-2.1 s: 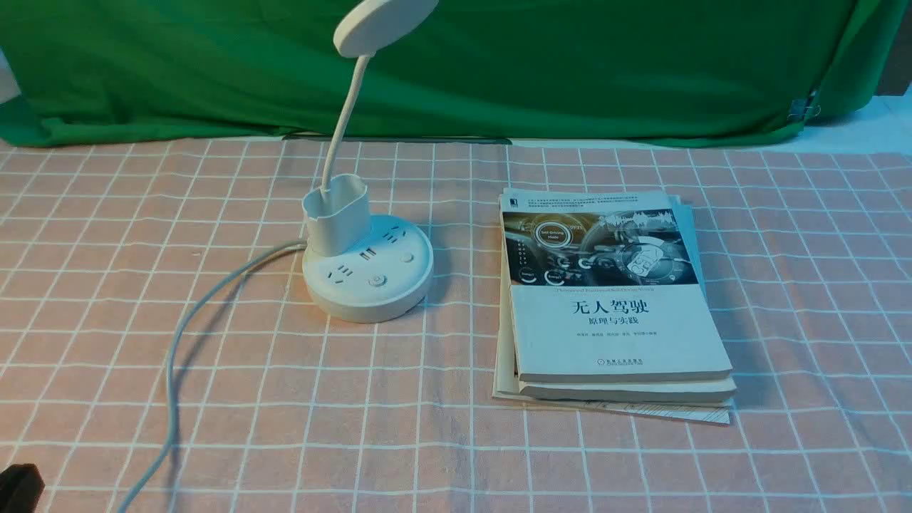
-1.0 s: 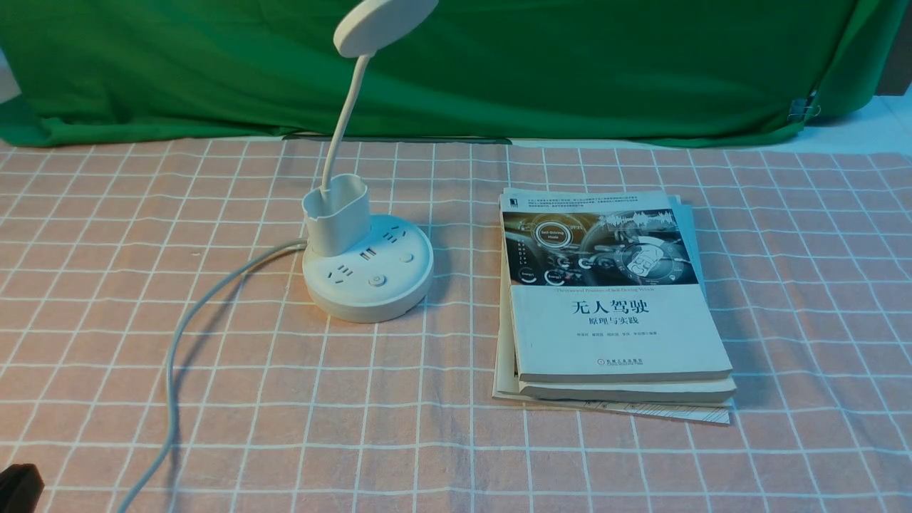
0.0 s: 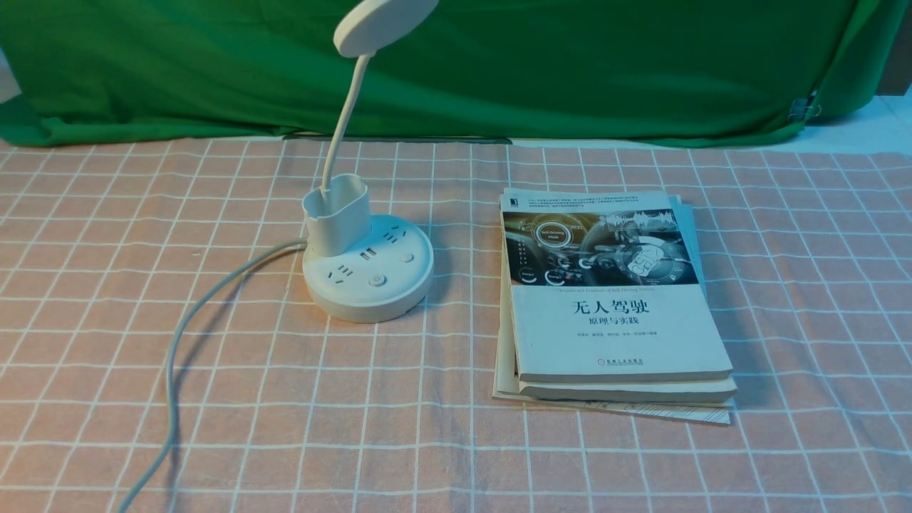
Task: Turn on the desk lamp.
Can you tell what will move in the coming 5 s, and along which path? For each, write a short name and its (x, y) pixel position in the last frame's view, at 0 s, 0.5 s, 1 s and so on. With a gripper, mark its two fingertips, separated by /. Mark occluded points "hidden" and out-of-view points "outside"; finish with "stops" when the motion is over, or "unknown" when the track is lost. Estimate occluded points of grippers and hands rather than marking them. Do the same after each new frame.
robot's left gripper: outside outside (350, 283)/(352, 283) (407, 240)/(408, 240) (410, 247)/(412, 247) (407, 270)/(409, 271) (406, 277)/(408, 277) (399, 276)/(401, 276) (402, 256)/(404, 256) (412, 251)/(414, 252) (414, 256)/(416, 256)

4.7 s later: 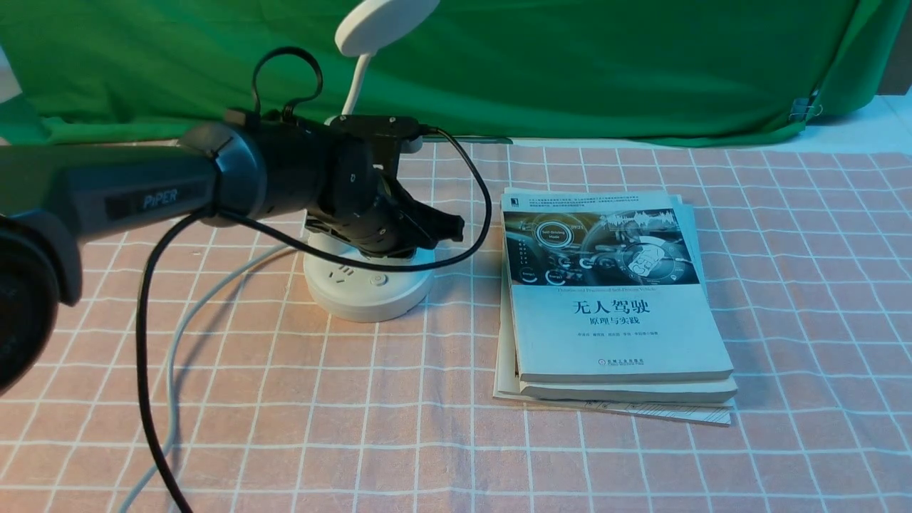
robot's left gripper: (413, 250)/(415, 250) (414, 252)/(416, 252) (406, 256)/(408, 256) (408, 252)/(410, 252) (416, 269)/(418, 269) (414, 247)/(416, 247) (407, 262)/(409, 263) (416, 260)/(417, 260) (381, 308)/(383, 309) (247, 254)/(250, 254) (136, 402)/(138, 403)

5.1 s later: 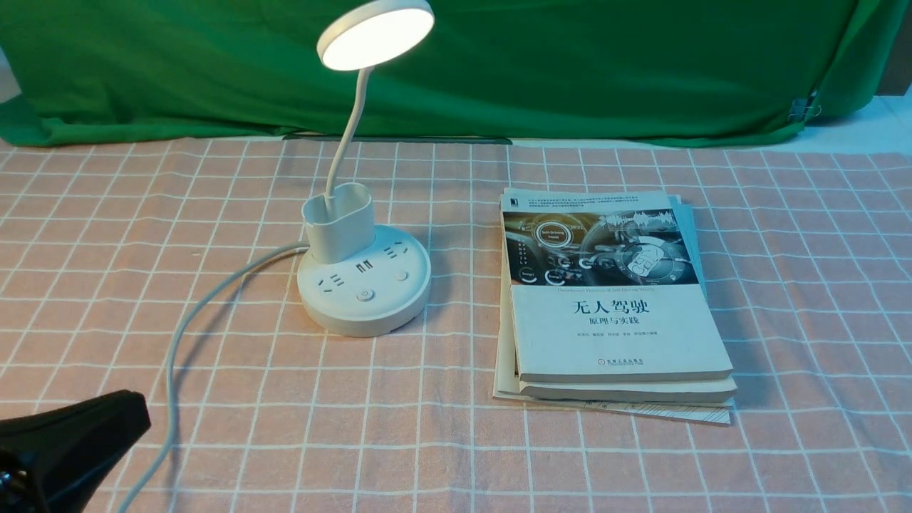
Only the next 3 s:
robot's left gripper: (136, 413)/(139, 414) outside (36, 469)/(39, 469) outside/(3, 452) stops

